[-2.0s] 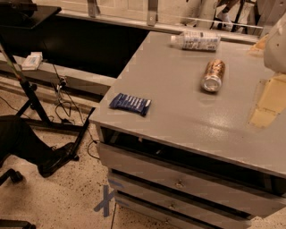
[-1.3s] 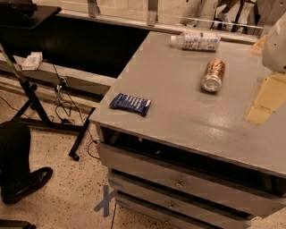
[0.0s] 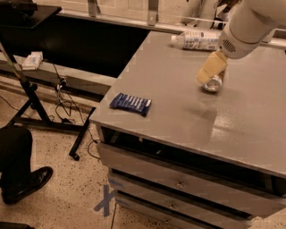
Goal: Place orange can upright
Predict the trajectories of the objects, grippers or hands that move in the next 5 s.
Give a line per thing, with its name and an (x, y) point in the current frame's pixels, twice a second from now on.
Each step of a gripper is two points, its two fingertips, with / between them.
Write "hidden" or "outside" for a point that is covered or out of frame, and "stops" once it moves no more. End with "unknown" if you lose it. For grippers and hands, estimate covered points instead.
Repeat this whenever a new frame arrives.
orange can: (214, 76) (214, 76) (214, 76) (214, 76) (214, 76) (214, 76) (214, 76) (212, 73) (213, 66) (209, 54) (208, 47)
robot gripper: (198, 84)/(239, 52) (198, 78)/(245, 55) (198, 72)/(251, 58) (196, 67)/(254, 61) (191, 65)/(247, 65) (186, 62)/(241, 69) (186, 66)/(232, 74) (197, 69)/(225, 72) (200, 62)/(224, 64) (195, 48)/(216, 46) (194, 38)/(208, 34)

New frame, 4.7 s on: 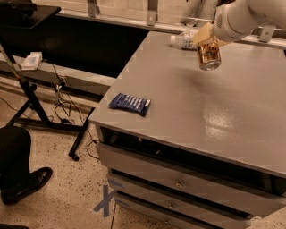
orange can: (208, 50) (207, 45) (202, 42) (201, 44) (202, 48) (199, 47) (199, 52) (200, 61) (199, 65) (198, 70) (196, 73)
robot gripper: (194, 43)/(214, 40) (194, 36)/(206, 31) (189, 31)/(199, 26) (189, 33)/(198, 28) (191, 38)/(203, 33) (186, 39)/(202, 33) (187, 44)/(202, 37) (189, 52)/(204, 46) (188, 58)/(204, 50) (187, 64)/(203, 55) (186, 68)/(202, 58)

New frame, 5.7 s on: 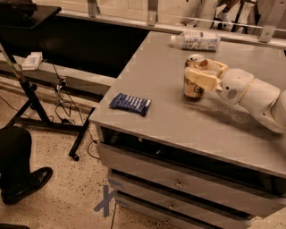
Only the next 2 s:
robot gripper: (185, 72)/(201, 61) (183, 79)/(206, 59) (188, 89)/(219, 60) (213, 87)/(243, 60) (248, 84)/(276, 64)

